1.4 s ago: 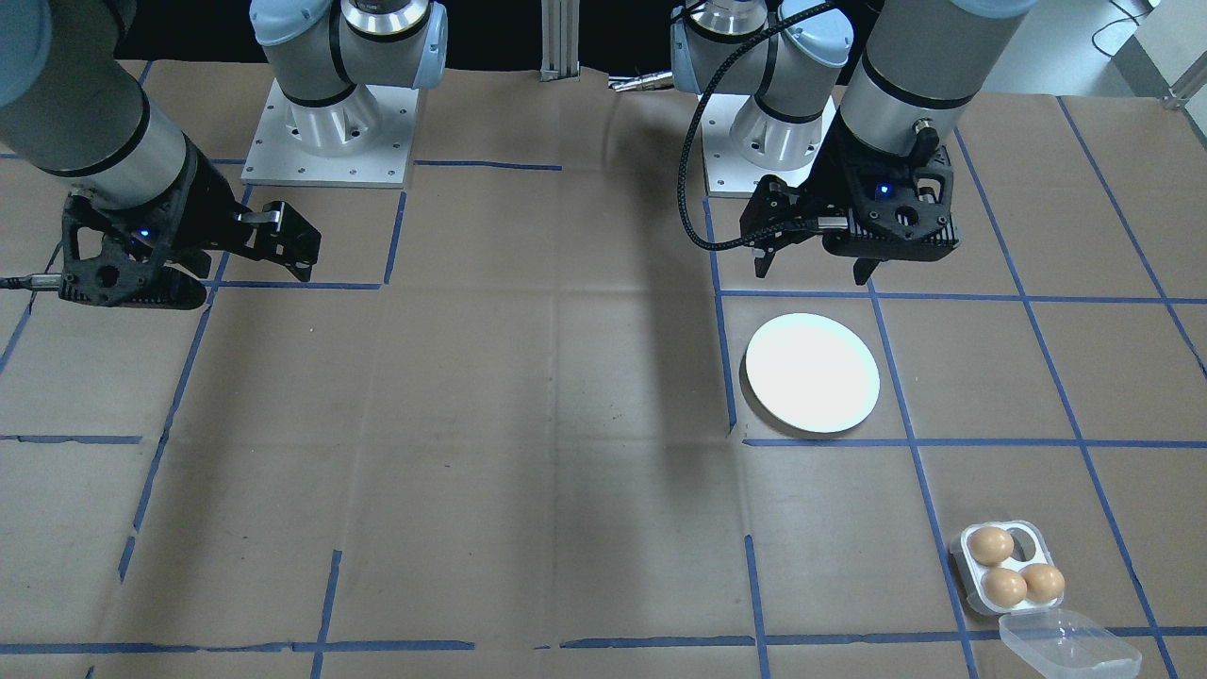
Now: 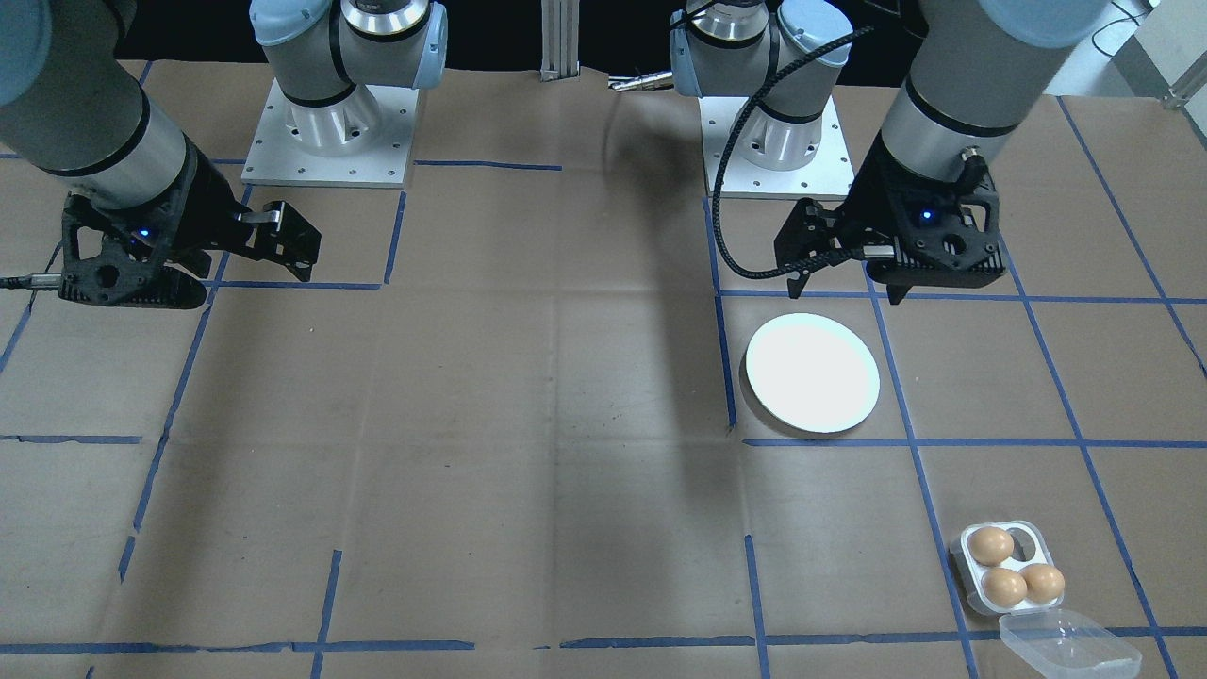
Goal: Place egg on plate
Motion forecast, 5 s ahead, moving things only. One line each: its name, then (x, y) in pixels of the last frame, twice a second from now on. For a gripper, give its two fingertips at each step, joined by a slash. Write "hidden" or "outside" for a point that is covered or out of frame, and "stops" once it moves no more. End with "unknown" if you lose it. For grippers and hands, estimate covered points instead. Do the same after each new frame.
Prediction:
brown egg: (990, 547) (990, 547) (990, 547) (990, 547) (990, 547) (991, 548) (993, 550) (992, 548) (948, 491) (905, 434) (863, 388)
right gripper: (794, 296)/(894, 302) (879, 379)/(975, 385) (965, 462)/(1057, 467) (1020, 528)/(1105, 534) (975, 536)/(1042, 544) (975, 540)/(1035, 547) (975, 543)/(1029, 550) (973, 544)/(1020, 550) (930, 487)/(975, 490) (888, 430)/(931, 430) (847, 384)/(887, 383)

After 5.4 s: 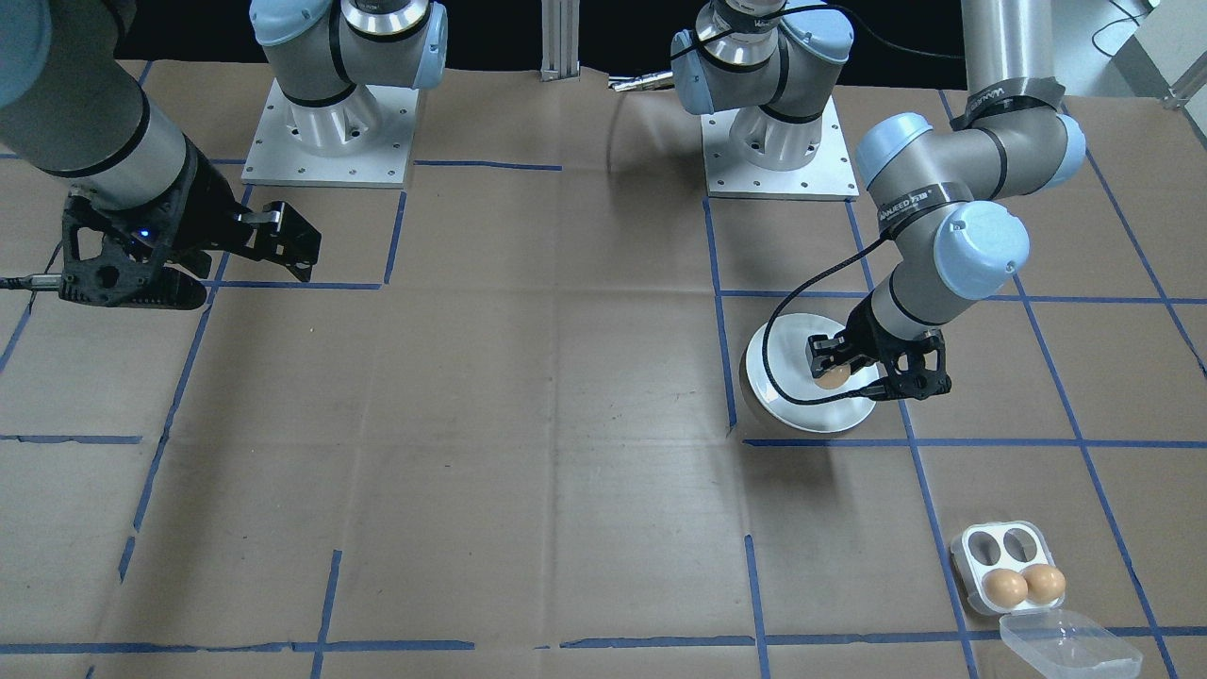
brown egg: (832, 373) (817, 394) (816, 405) (823, 410) stops
right gripper: (817, 372)/(854, 372) (828, 366)/(894, 370) (876, 387)/(956, 405) (948, 424)/(1032, 464) (1004, 460)/(1086, 520) (1035, 494)/(1105, 573) (1029, 511)/(1080, 589) (1024, 529)/(1071, 599) (1025, 544)/(1066, 604) (1029, 555)/(1063, 605) (1032, 560)/(1062, 604)

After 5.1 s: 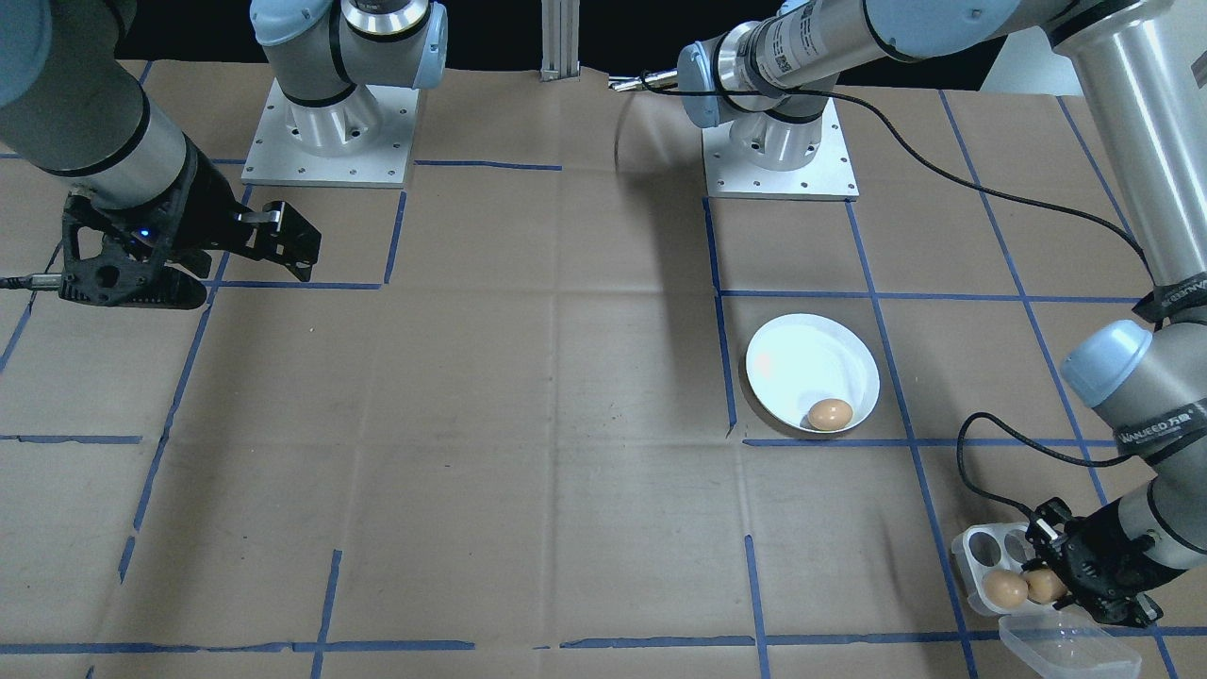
brown egg: (1045, 585) (1037, 520) (1032, 477) hidden hidden (828, 383) (832, 384) (838, 387) (846, 389) (860, 389) (860, 389)
right gripper: (1033, 562)/(1062, 604) (1024, 502)/(1058, 539) (970, 437)/(1006, 462) (849, 377)/(886, 383) (827, 377)/(875, 383) (804, 377)/(865, 383) (851, 412)/(921, 416) (926, 461)/(1004, 462) (983, 515)/(1065, 514) (979, 578)/(1044, 581) (984, 581)/(1041, 585)

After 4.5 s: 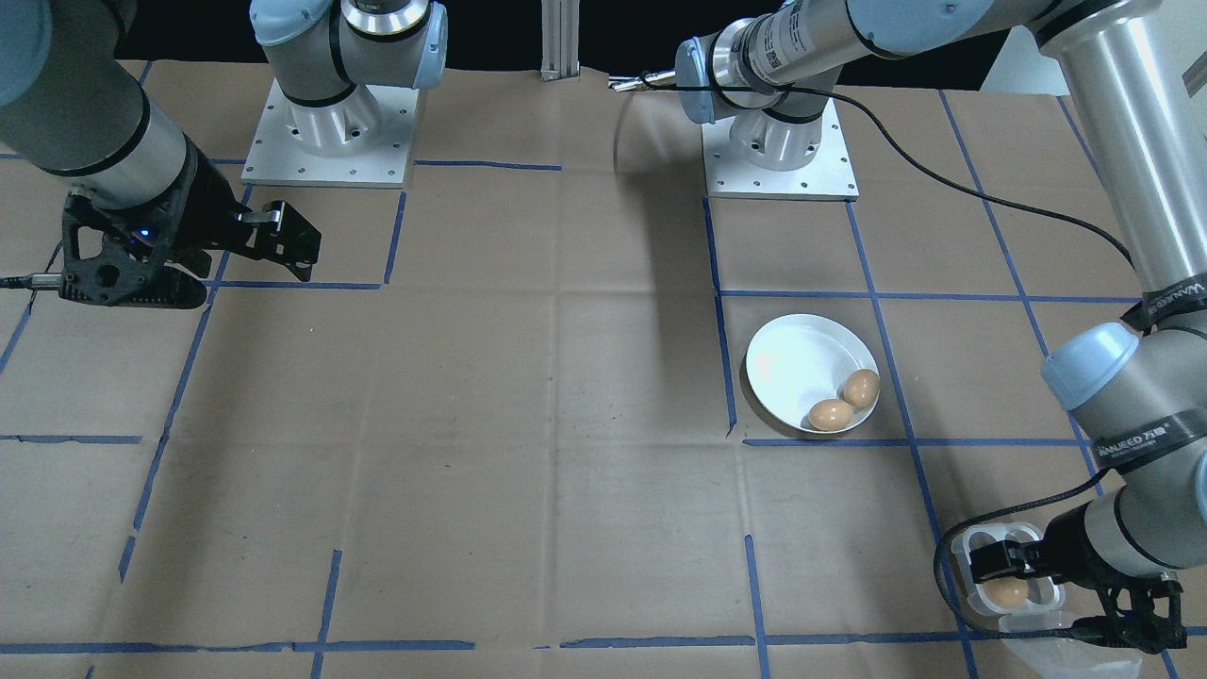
brown egg: (1005, 587) (1007, 589) (1010, 591) (989, 554) (945, 477) (897, 407) (845, 366) (819, 378) (808, 383) (801, 385) (778, 388)
right gripper: (979, 577)/(1045, 581) (983, 581)/(1042, 585) (988, 585)/(1039, 588) (969, 549)/(1015, 552) (925, 475)/(969, 474) (879, 407)/(920, 403) (828, 364)/(870, 363) (802, 367)/(859, 367) (808, 338)/(882, 336) (817, 301)/(908, 296) (769, 278)/(864, 274)

